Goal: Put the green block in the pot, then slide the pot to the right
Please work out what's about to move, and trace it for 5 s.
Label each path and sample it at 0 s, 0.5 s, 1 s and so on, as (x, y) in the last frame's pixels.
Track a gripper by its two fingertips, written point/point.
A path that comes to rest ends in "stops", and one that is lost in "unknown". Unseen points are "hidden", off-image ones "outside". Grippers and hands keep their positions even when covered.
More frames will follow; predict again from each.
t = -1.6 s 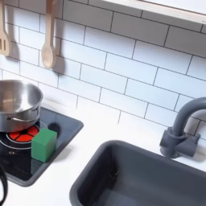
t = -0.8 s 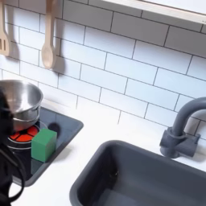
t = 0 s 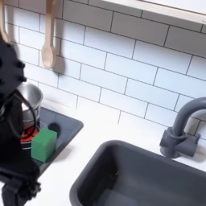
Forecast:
black robot gripper: (0, 192)/(12, 204) (2, 173)/(22, 188) (4, 155)/(31, 170) (7, 136)/(40, 151) (12, 129)/(46, 143) (18, 126)/(49, 139) (20, 130)/(50, 143) (22, 135)/(51, 147) (24, 139)/(52, 152) (29, 144)/(58, 157) (29, 148)/(58, 161)

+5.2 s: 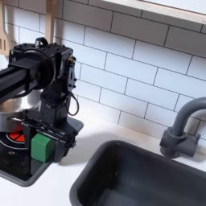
green block: (44, 145) (43, 144) (39, 140) (36, 135) (25, 111) (12, 86) (6, 78) (5, 76) (5, 77) (5, 97) (4, 105)
black robot gripper: (29, 150)/(57, 163) (30, 150)/(54, 160) (28, 145)/(50, 155) (25, 140)/(45, 149) (15, 115)/(36, 123) (4, 91)/(25, 98) (1, 83)/(18, 89) (0, 81)/(16, 87) (0, 81)/(18, 87) (0, 82)/(22, 91) (0, 90)/(23, 99)

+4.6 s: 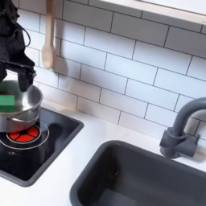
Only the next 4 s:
green block: (5, 104) (4, 105) (4, 106) (4, 108) (7, 116) (12, 124) (17, 133) (21, 139) (21, 141)
steel pot: (12, 106) (12, 107) (12, 108) (13, 109) (16, 117) (21, 126) (25, 135) (30, 141) (30, 142)
black robot gripper: (0, 82)/(24, 91) (0, 92)/(23, 101) (0, 101)/(21, 111) (0, 109)/(20, 119) (2, 116)/(26, 126) (7, 124)/(33, 135) (15, 131)/(41, 144) (20, 136)/(45, 150) (21, 137)/(46, 151)

